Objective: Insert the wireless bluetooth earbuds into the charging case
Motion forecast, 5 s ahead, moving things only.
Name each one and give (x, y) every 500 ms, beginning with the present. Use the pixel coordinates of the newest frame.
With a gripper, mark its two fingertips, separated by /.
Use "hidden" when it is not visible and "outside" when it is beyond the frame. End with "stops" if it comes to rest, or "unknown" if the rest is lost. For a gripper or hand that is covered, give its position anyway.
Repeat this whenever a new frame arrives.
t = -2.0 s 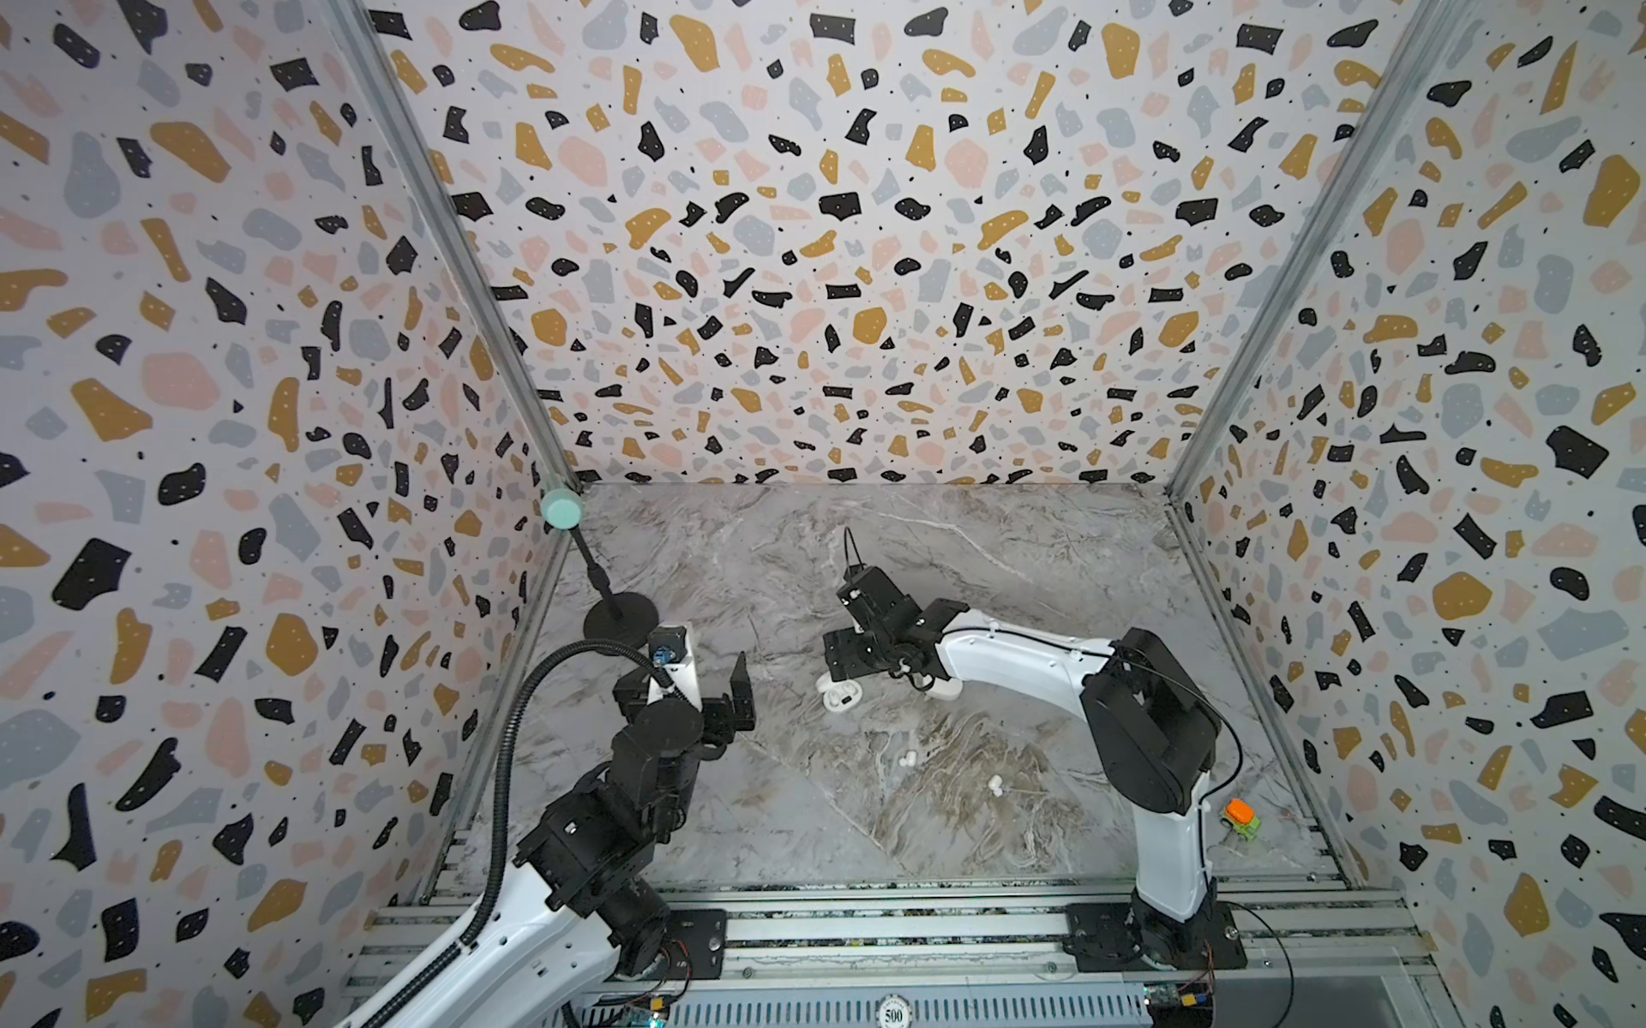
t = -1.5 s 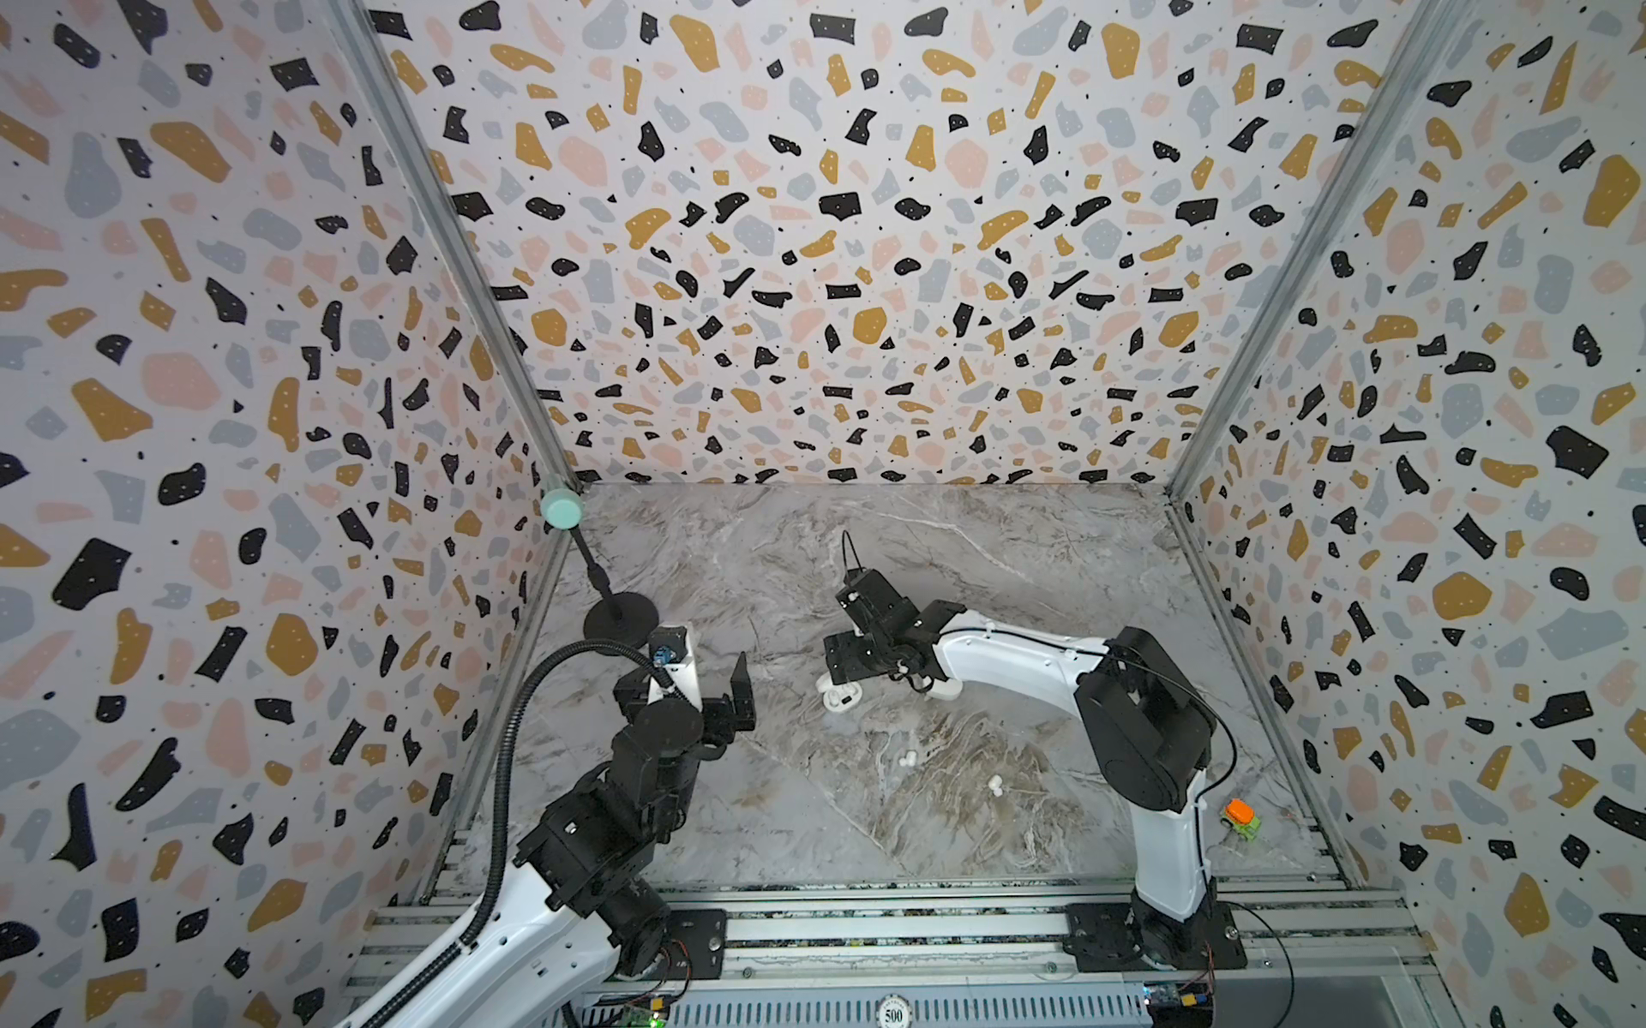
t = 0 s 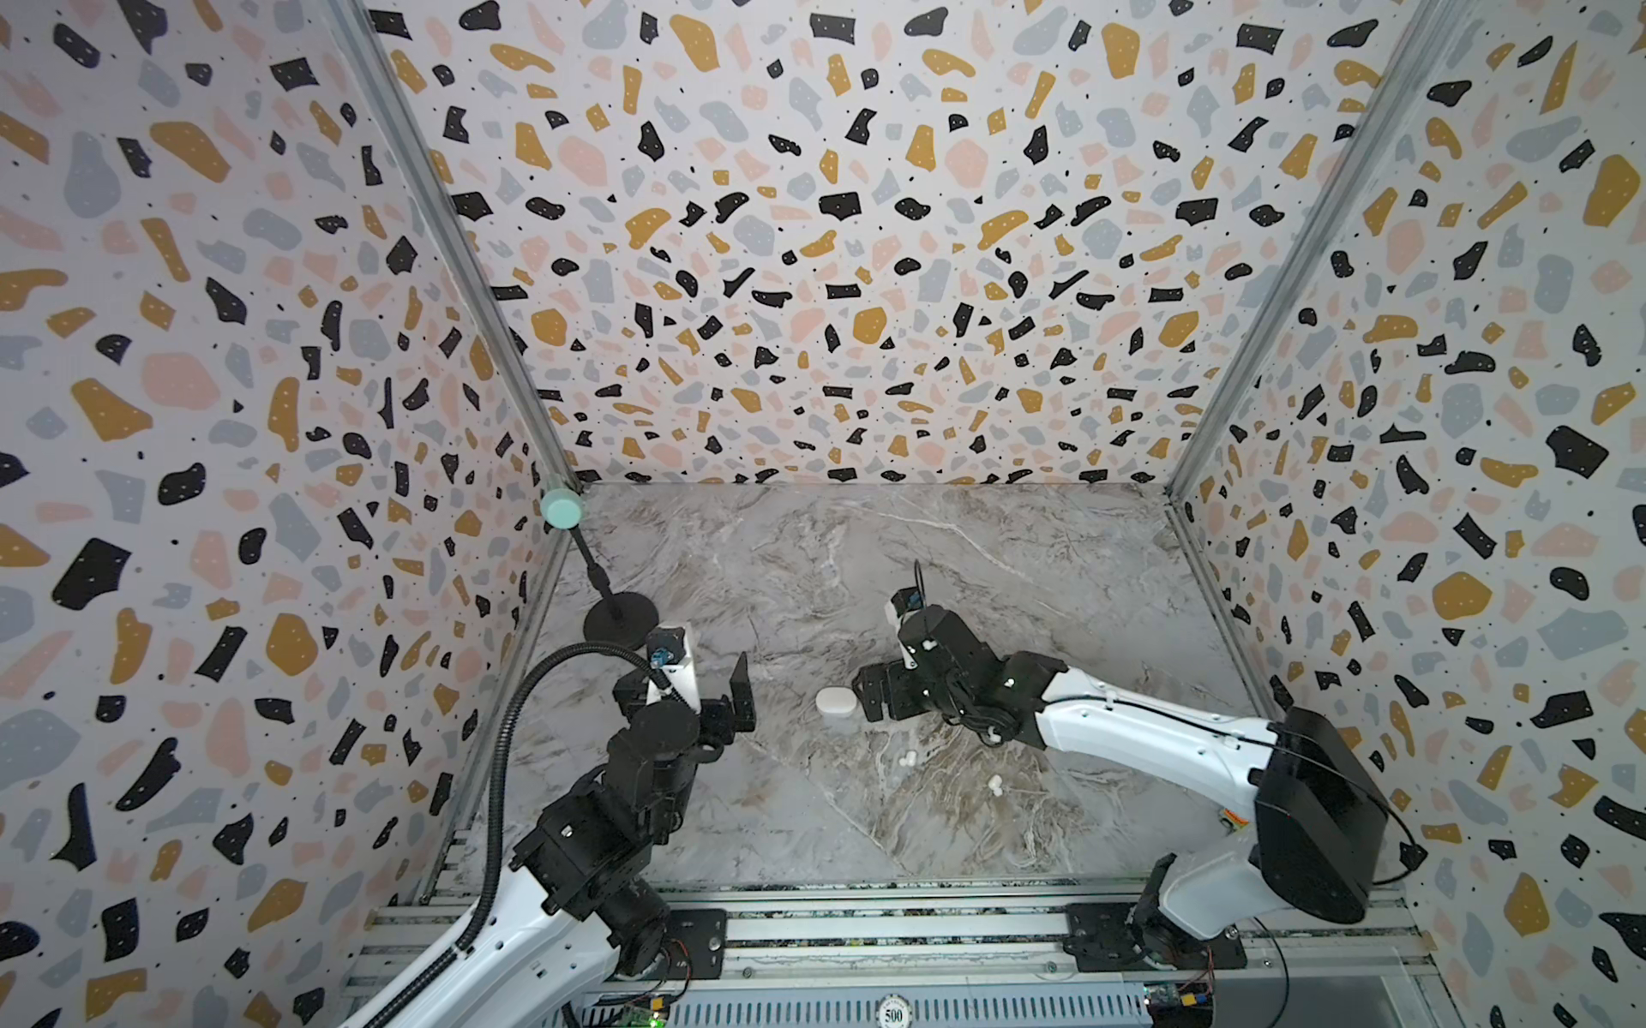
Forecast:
robot's left gripper: (662, 657)/(742, 657) (688, 646)/(764, 647) (763, 643)/(831, 664) (765, 646)/(833, 673) (759, 652)/(828, 679) (762, 656)/(830, 683) (766, 659)/(832, 688) stops
robot's right gripper: (855, 683)/(914, 668) (919, 668)/(985, 671) (937, 670)/(1005, 678) (916, 668)/(980, 679) (910, 664)/(967, 676) (918, 674)/(970, 684) stops

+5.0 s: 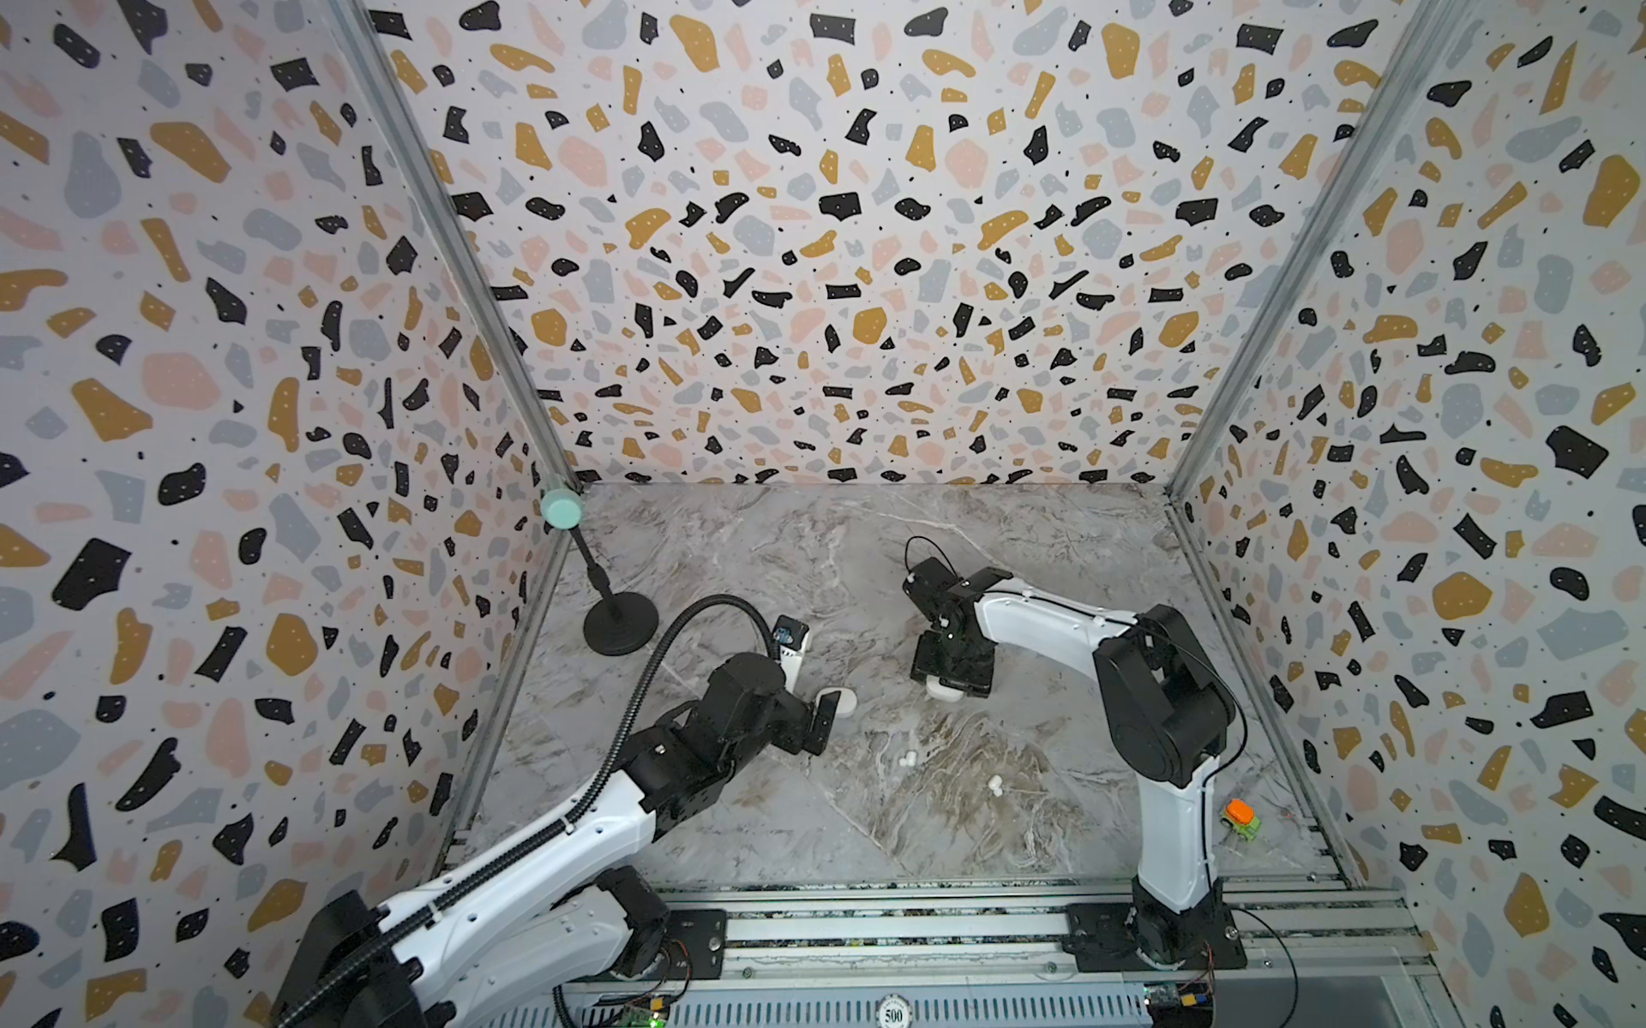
bright white charging case: (944, 686) (944, 686) (944, 686) (944, 686) (944, 686) (945, 686) (944, 682) (929, 673) (898, 660) (877, 712) (873, 723)
robot's left gripper: (772, 666)/(837, 696) (775, 669)/(839, 700) (777, 670)/(840, 701) (777, 670)/(840, 702) (778, 672)/(841, 704) (780, 673)/(842, 706) (779, 669)/(842, 702) (793, 656)/(851, 709) (836, 675)/(873, 753) stops
robot's right gripper: (925, 681)/(967, 692) (925, 679)/(966, 692) (924, 678)/(965, 692) (925, 679)/(966, 692) (927, 679)/(966, 692) (929, 680)/(965, 691) (931, 685)/(967, 697) (918, 651)/(953, 661) (890, 665)/(919, 658) (859, 719)/(886, 700) (851, 731)/(877, 710)

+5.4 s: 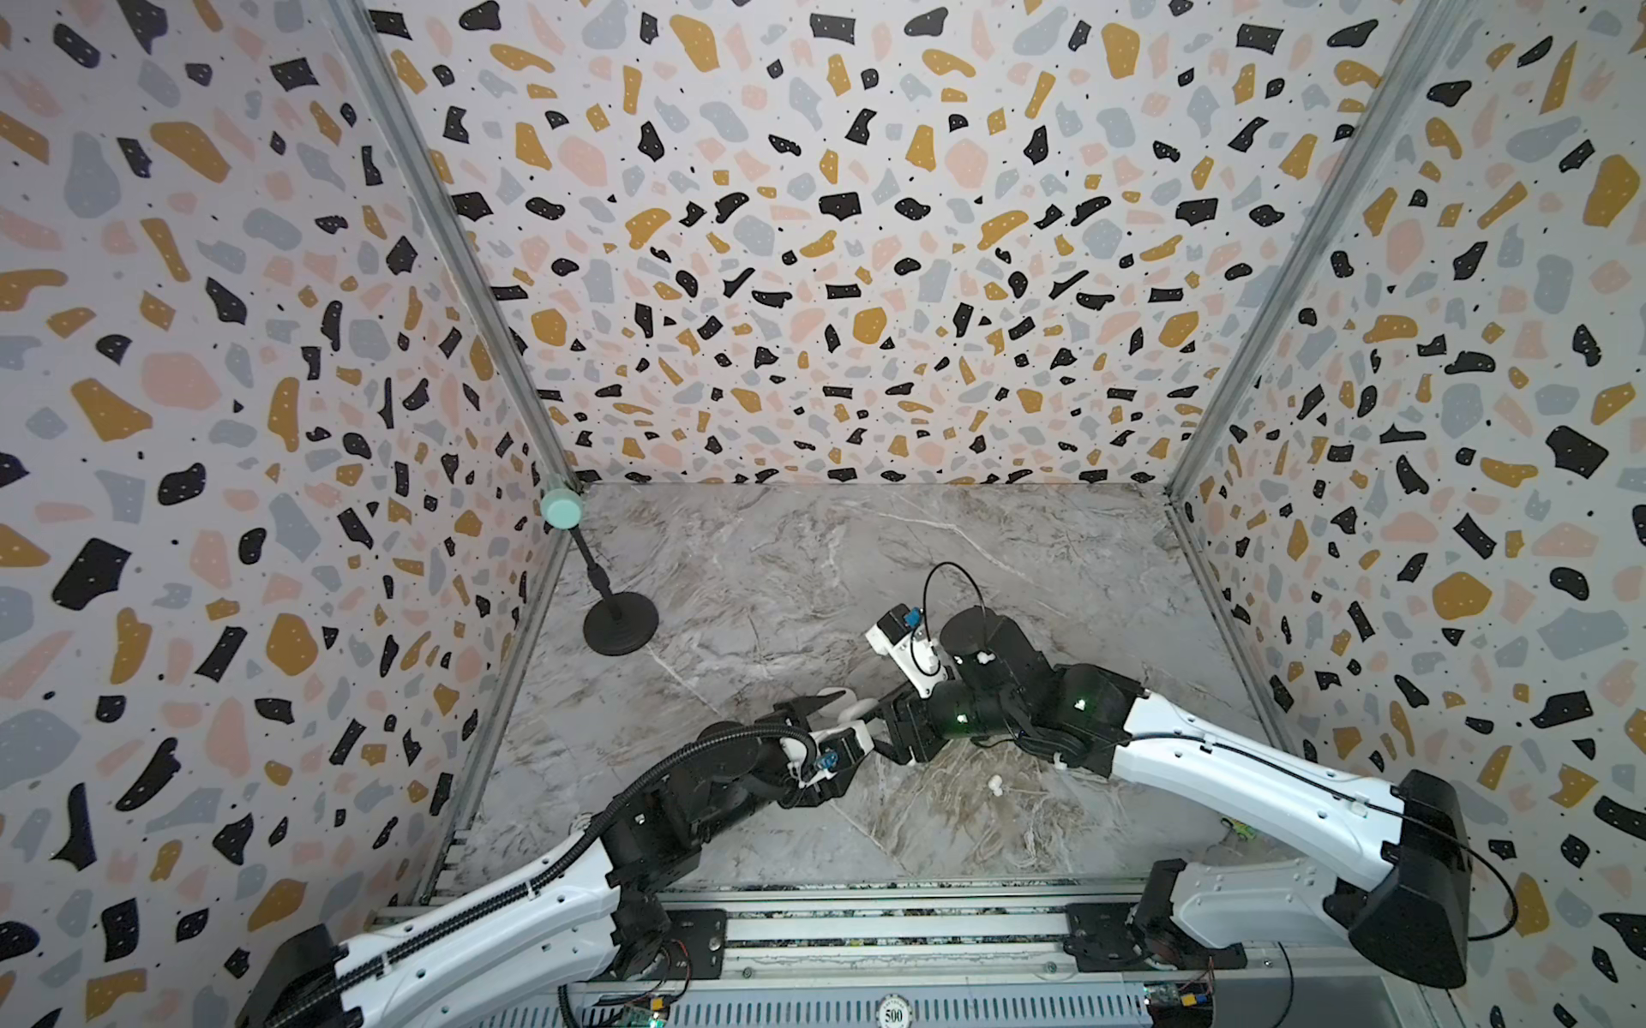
bright white charging case: (869, 732) (867, 735) (867, 735) (865, 736) (864, 735) (864, 725) (864, 714) (877, 761) (882, 784) (882, 774) (865, 772)
robot's left gripper: (843, 694)/(867, 747) (843, 695)/(866, 746) (845, 699)/(864, 742) (846, 703)/(863, 739) (848, 706)/(862, 739) (845, 703)/(860, 734) (848, 703)/(866, 734) (879, 751)/(890, 787) (886, 777)/(892, 813) (883, 767)/(893, 800) (871, 766)/(881, 800)
robot's right gripper: (848, 732)/(874, 711) (843, 736)/(869, 714) (842, 737)/(867, 715) (839, 739)/(865, 716) (838, 740)/(864, 718) (834, 740)/(875, 708) (874, 717)/(917, 678) (912, 767)/(931, 696) (898, 816)/(909, 731) (884, 813)/(903, 734) (881, 804)/(905, 729)

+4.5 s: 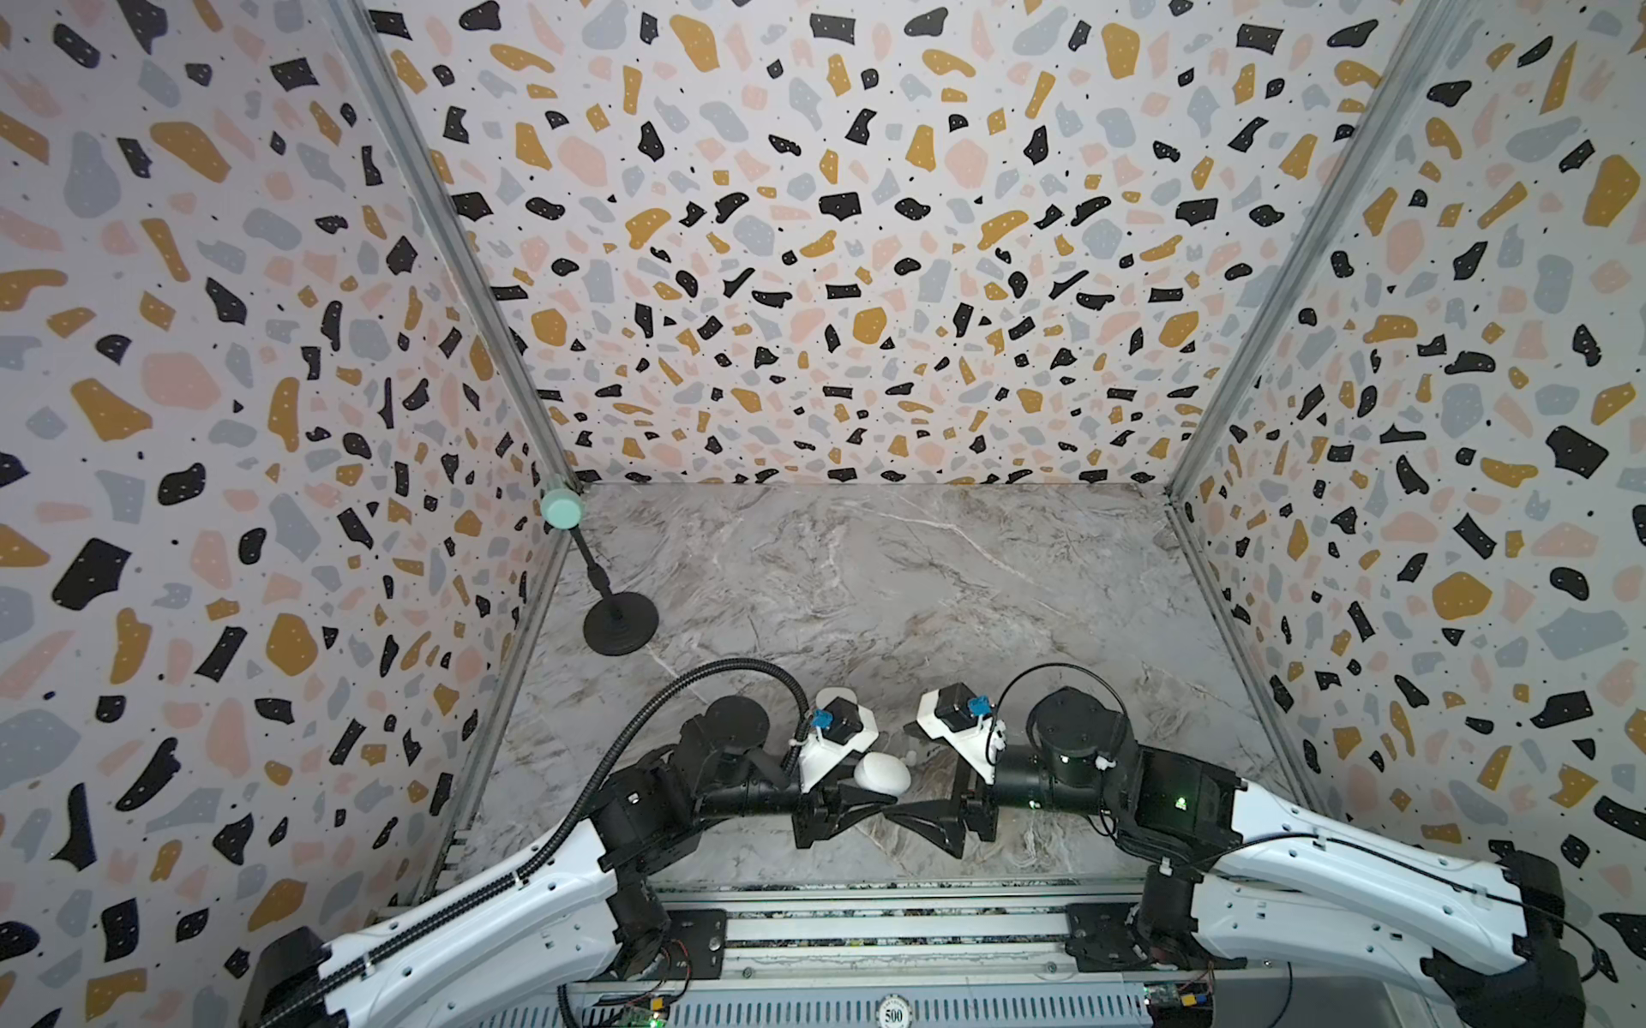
robot's right gripper: (884, 813)/(903, 734) (881, 804)/(905, 729) (880, 800)/(905, 727) (879, 794)/(907, 723) (879, 784)/(912, 716) (883, 764)/(922, 701) (886, 748)/(928, 690) (881, 749)/(900, 712) (874, 755)/(883, 730) (871, 760)/(876, 742) (871, 759)/(874, 748)

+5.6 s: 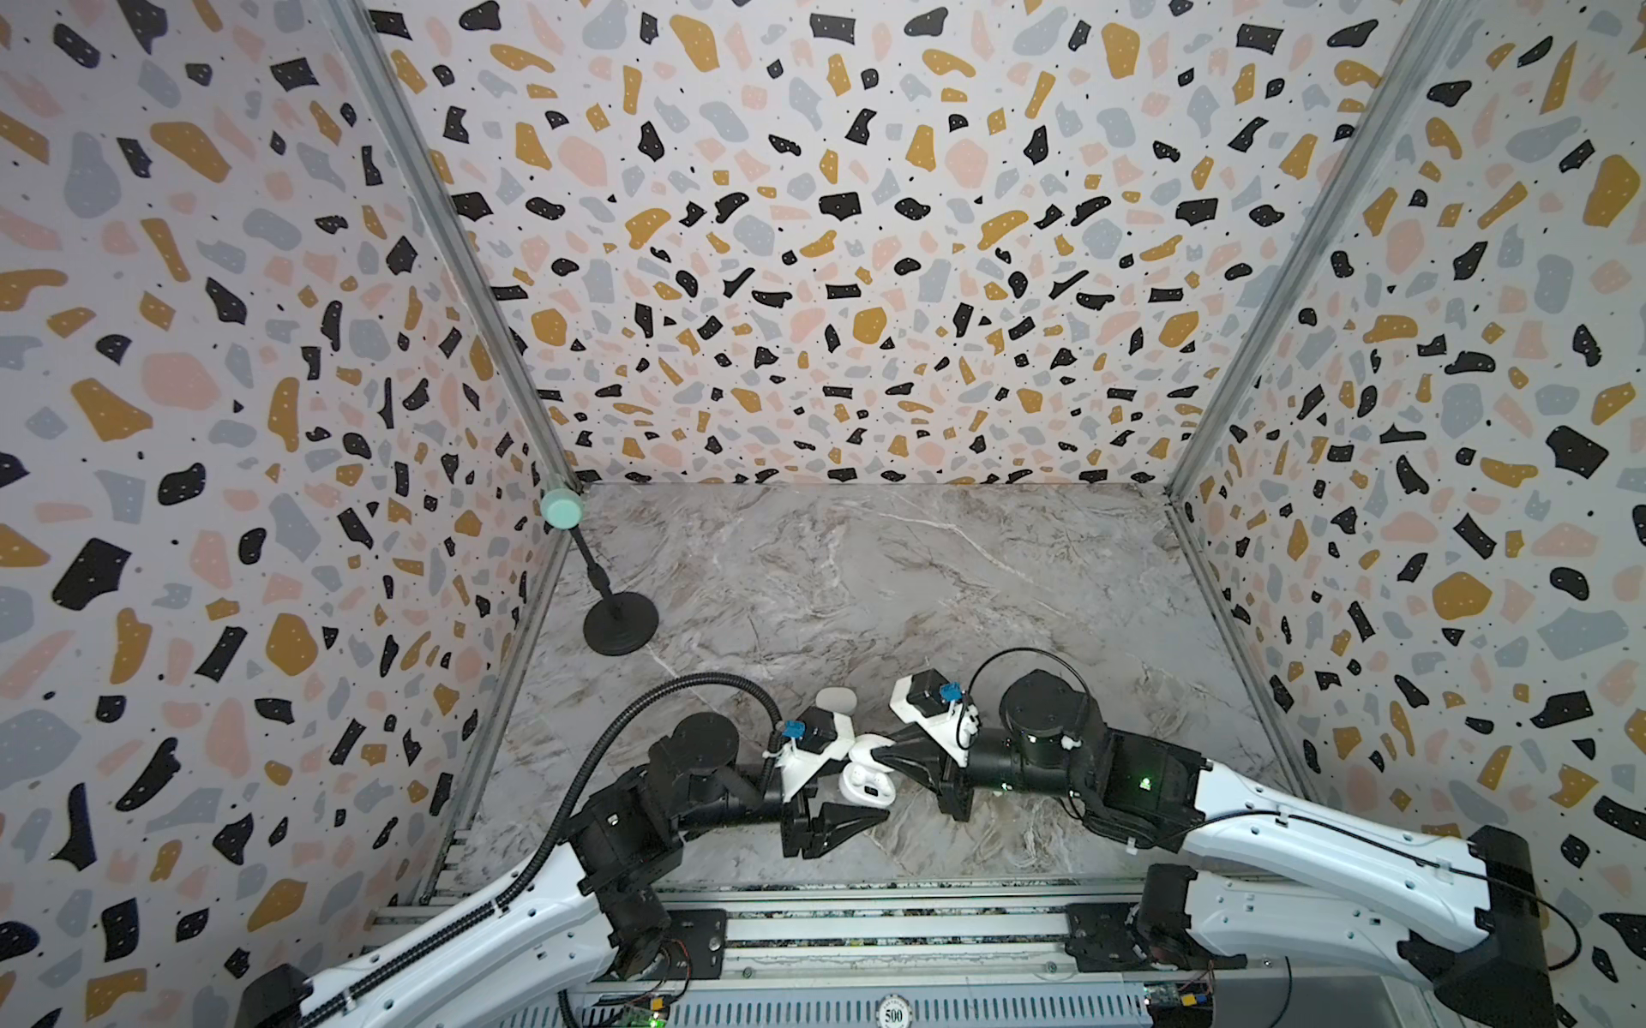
bright white charging case: (869, 774) (887, 720) (918, 686) (913, 678) (910, 679) (908, 683) (903, 689) stops
robot's left gripper: (874, 762)/(886, 816) (854, 730)/(881, 812) (721, 656)/(793, 695) (662, 656)/(746, 665) stops
robot's right gripper: (872, 756)/(874, 748) (894, 700)/(898, 693) (923, 674)/(926, 668) (917, 667)/(919, 661) (914, 663)/(915, 656) (905, 668)/(906, 662) (900, 678)/(901, 672) stops

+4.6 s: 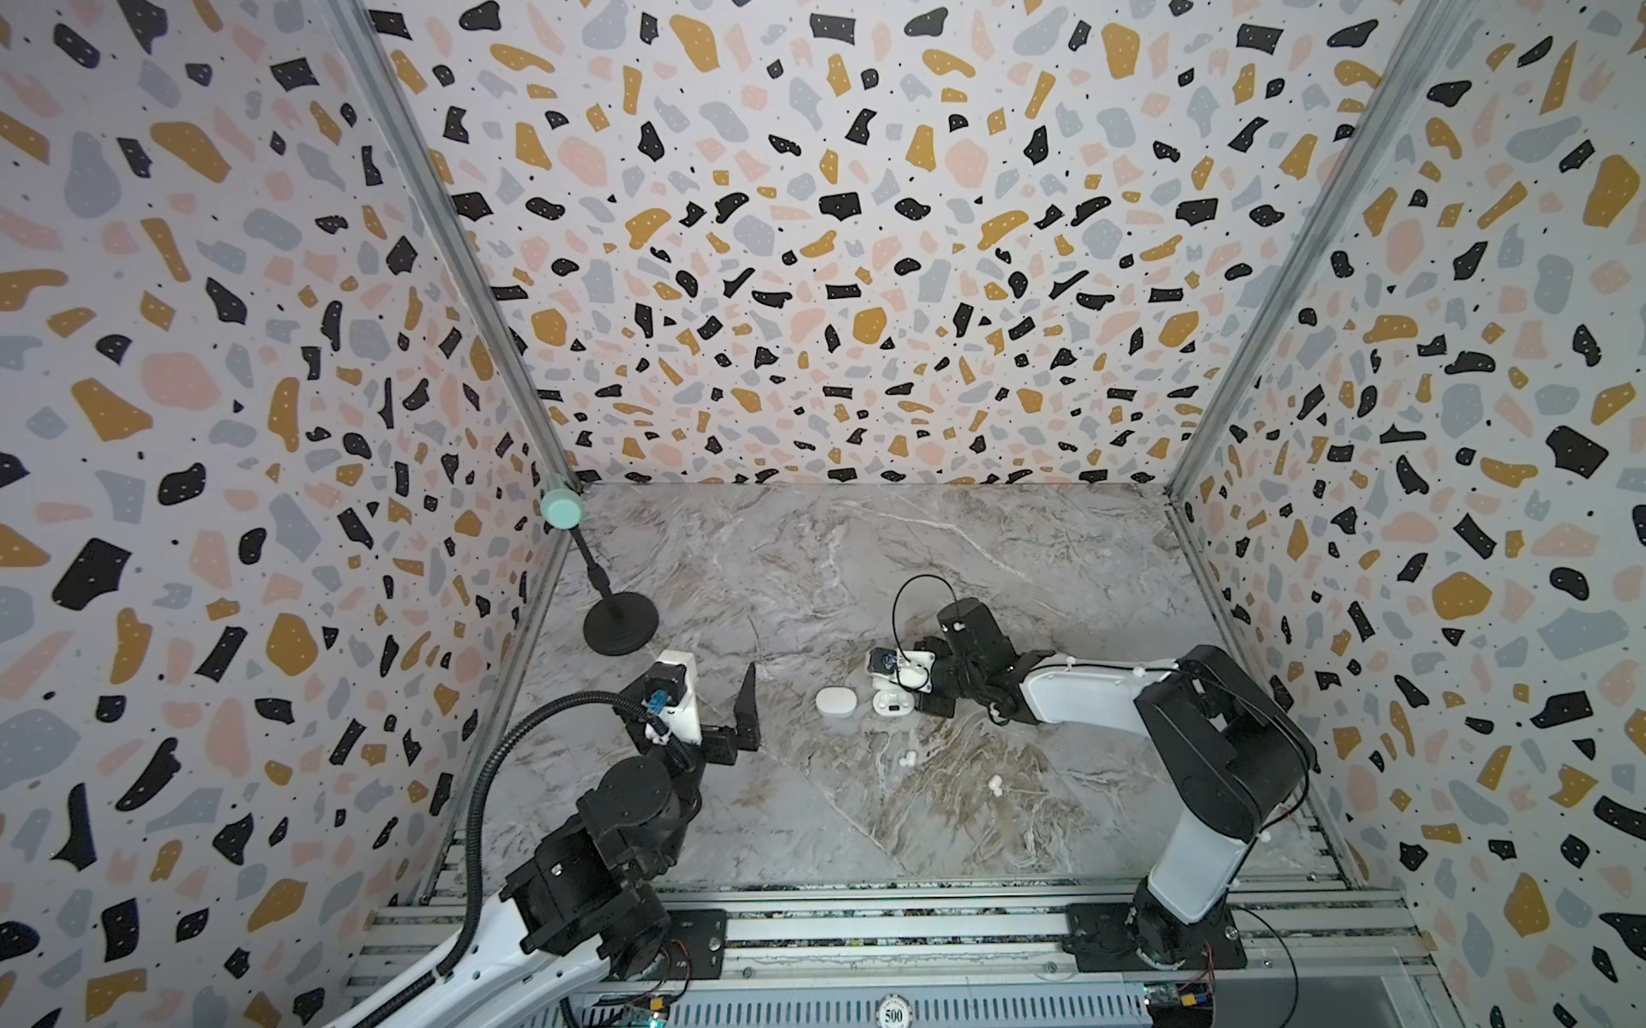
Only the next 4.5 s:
robot's left gripper: (670, 657)/(753, 667) (672, 656)/(755, 667) (673, 656)/(755, 667) (673, 656)/(756, 667) (673, 656)/(756, 667) (674, 656)/(756, 666) (713, 630)/(792, 651) (776, 656)/(844, 691) (816, 697)/(874, 745) (833, 739)/(883, 794)
robot's right gripper: (891, 683)/(892, 677) (889, 683)/(890, 674) (889, 685)/(891, 673) (889, 690)/(891, 671) (887, 682)/(891, 659) (877, 663)/(900, 596) (911, 641)/(956, 589) (967, 678)/(1009, 662) (990, 766)/(1027, 776) (994, 782)/(1016, 788)

